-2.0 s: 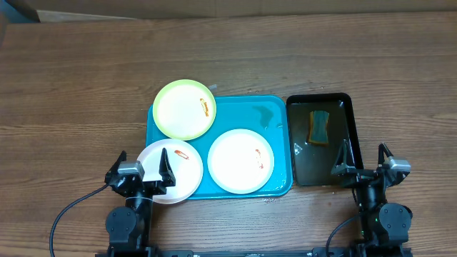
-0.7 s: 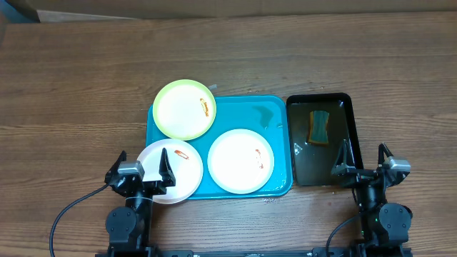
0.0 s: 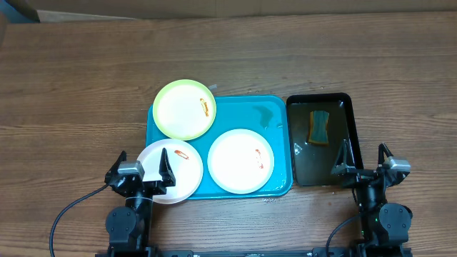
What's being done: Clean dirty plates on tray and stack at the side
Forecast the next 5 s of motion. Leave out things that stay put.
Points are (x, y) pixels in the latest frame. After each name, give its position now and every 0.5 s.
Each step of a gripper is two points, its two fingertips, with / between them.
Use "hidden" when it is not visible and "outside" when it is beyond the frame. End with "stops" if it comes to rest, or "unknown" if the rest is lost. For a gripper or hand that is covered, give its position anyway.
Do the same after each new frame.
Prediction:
robot's right gripper: (343, 142)/(379, 145) (343, 142)/(379, 145) (343, 142)/(379, 145) (343, 142)/(379, 145) (343, 142)/(379, 145) (343, 142)/(379, 145) (356, 135)/(391, 141) (353, 91)/(393, 102) (329, 91)/(365, 100) (319, 100)/(353, 106) (308, 105)/(340, 109)

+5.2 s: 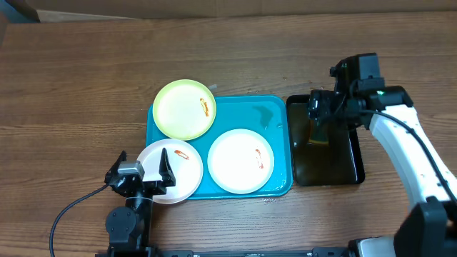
robot's right gripper: (308, 108)/(335, 112) (311, 119)/(334, 122) (315, 123)/(329, 125) (315, 123)/(330, 125) (318, 123)/(326, 124) (313, 122)/(332, 124) (312, 122)/(333, 125) (311, 122)/(333, 125) (311, 123)/(333, 125) (311, 124)/(333, 127) (312, 138)/(327, 141)

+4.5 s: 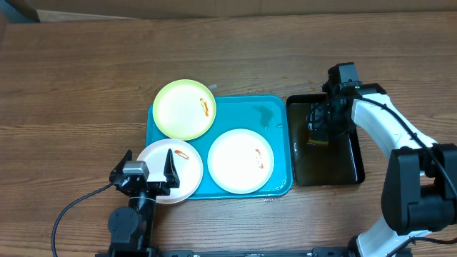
white plate: (241, 161) (241, 161) (241, 161) (241, 161) (241, 161) (241, 161) (243, 148) stops
robot's left gripper: (132, 151)/(169, 150) (132, 151)/(169, 150) (116, 145)/(158, 143) (165, 130)/(191, 131) (199, 151)/(213, 151) (206, 155)/(212, 155) (206, 142)/(214, 142) (202, 148)/(213, 148) (201, 147)/(214, 147) (200, 146)/(216, 146) (198, 145)/(218, 145)
robot's right gripper: (311, 124)/(333, 127) (312, 138)/(327, 141) (313, 132)/(336, 136) (316, 124)/(335, 127) (316, 125)/(334, 128) (316, 125)/(334, 128) (316, 127)/(334, 130) (316, 130)/(333, 133) (312, 131)/(329, 133) (314, 131)/(326, 133) (320, 131)/(320, 131)

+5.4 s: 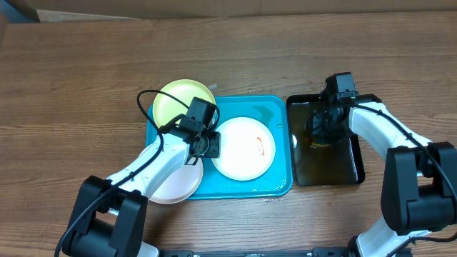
green and yellow sponge: (321, 131) (321, 131) (323, 127) (323, 125) (313, 119) (277, 125) (265, 133) (262, 136) (249, 133) (236, 131) (269, 122)
robot's left gripper: (200, 146)/(216, 146) (204, 144)/(215, 145) (210, 145)/(210, 145) (211, 142)/(212, 142) (207, 142)/(215, 141) (211, 144)/(211, 144) stops
robot's right gripper: (320, 131)/(320, 131) (320, 132)/(320, 132) (322, 126)/(323, 126) (321, 124)/(321, 124) (309, 118)/(309, 118) (277, 123)/(277, 123) (265, 128)/(266, 128) (266, 135)/(266, 135) (256, 141)/(256, 141) (235, 129)/(235, 129) (269, 120)/(269, 120)

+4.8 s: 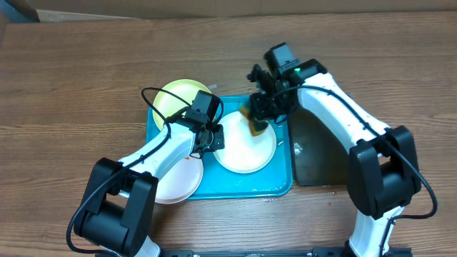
white plate: (245, 142) (245, 142) (245, 142) (245, 142) (245, 142) (245, 142) (246, 143) (246, 121) (272, 105) (311, 98) (329, 89)
green and yellow sponge: (253, 120) (287, 125) (321, 130) (322, 129) (322, 129) (321, 129) (321, 128) (321, 128) (321, 128) (321, 128) hidden
robot's left gripper: (212, 142)/(213, 142) (212, 142)/(213, 142) (210, 143)/(215, 142) (210, 143)/(217, 142) (210, 143)/(216, 142) (211, 143)/(217, 142) (214, 144)/(214, 144) (211, 115)/(212, 115) (231, 87)/(231, 87) (282, 84)/(282, 84) (307, 81)/(307, 81)
robot's right gripper: (249, 118)/(249, 118) (312, 120)/(312, 120) (311, 130)/(331, 131) (322, 128)/(323, 128) (317, 140)/(328, 141) (312, 120)/(335, 123) (332, 106)/(356, 114) (342, 98)/(364, 110) (352, 96)/(379, 114) (358, 96)/(384, 116) (370, 98)/(398, 117)

